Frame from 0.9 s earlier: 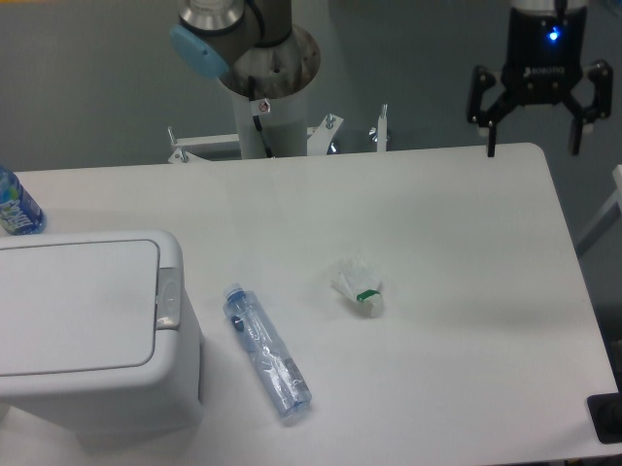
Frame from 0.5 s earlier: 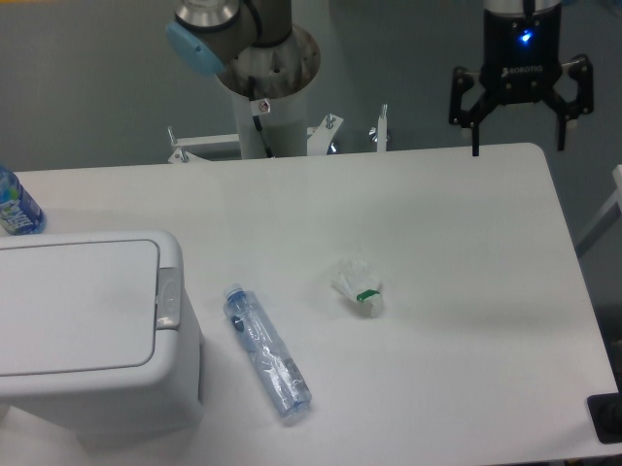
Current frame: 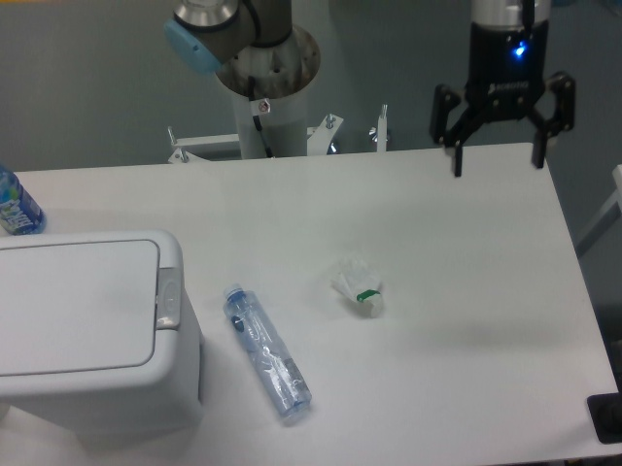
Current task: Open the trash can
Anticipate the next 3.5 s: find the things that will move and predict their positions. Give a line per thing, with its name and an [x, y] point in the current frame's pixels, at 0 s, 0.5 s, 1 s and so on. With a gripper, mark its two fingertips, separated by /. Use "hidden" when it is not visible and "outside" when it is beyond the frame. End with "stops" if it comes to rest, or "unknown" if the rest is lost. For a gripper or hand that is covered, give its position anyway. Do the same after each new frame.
gripper: [538, 162]/[462, 170] [445, 228]/[372, 231] [330, 296]/[253, 290] [278, 309]/[200, 303] [263, 306]/[185, 302] [254, 310]/[178, 305] [254, 312]/[179, 307] [255, 315]/[179, 310]

